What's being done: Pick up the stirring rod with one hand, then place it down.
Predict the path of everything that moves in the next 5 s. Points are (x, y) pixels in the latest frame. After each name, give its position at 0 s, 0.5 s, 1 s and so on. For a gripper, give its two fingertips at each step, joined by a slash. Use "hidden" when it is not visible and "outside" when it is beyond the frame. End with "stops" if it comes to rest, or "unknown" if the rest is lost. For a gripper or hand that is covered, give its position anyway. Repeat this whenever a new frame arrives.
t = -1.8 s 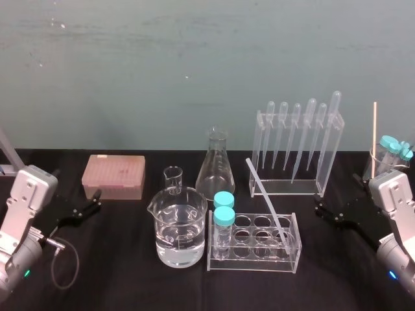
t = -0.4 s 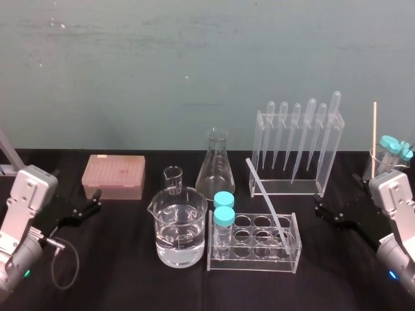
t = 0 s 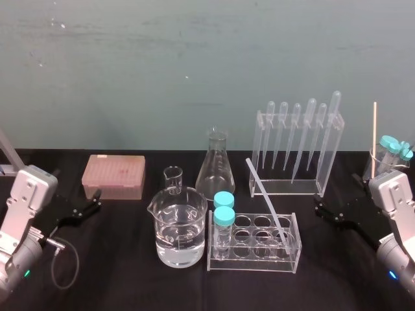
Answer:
translucent white stirring rod: (268, 206) (268, 206) (268, 206) (268, 206) (268, 206) (268, 206) (268, 206) (268, 206) (268, 206) (268, 191) (272, 151)
robot's right gripper: (315, 194)/(350, 176) (315, 194)/(350, 176) (336, 173)/(375, 158) (267, 142)/(301, 117) (223, 174)/(249, 150) (230, 183)/(256, 163) (230, 182)/(256, 163) (235, 178)/(250, 166) (243, 174)/(246, 171) (244, 170)/(247, 169) (257, 102)/(259, 100)

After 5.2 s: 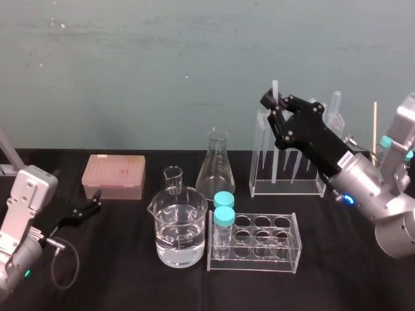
translucent white stirring rod: (275, 132) (276, 159) (275, 155) stops
robot's right gripper: (264, 93)/(267, 91) (264, 122)/(267, 119) (264, 119)/(266, 116) stops

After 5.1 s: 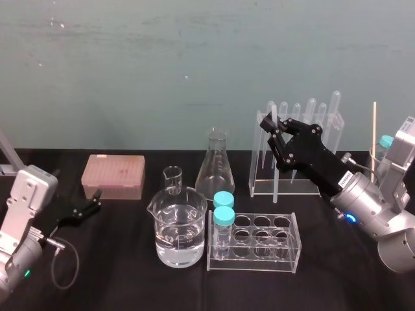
translucent white stirring rod: (275, 154) (276, 156) (278, 168) (269, 185) (268, 192) (268, 198) (268, 205) stops
robot's right gripper: (263, 117)/(266, 115) (264, 120)/(266, 118) (265, 133)/(268, 131) (252, 151)/(254, 148) (246, 166)/(247, 164) (246, 166)/(248, 163) (239, 169)/(250, 156) (234, 167)/(255, 143) (281, 111)/(314, 92) (296, 172)/(329, 160) (296, 170)/(329, 157)

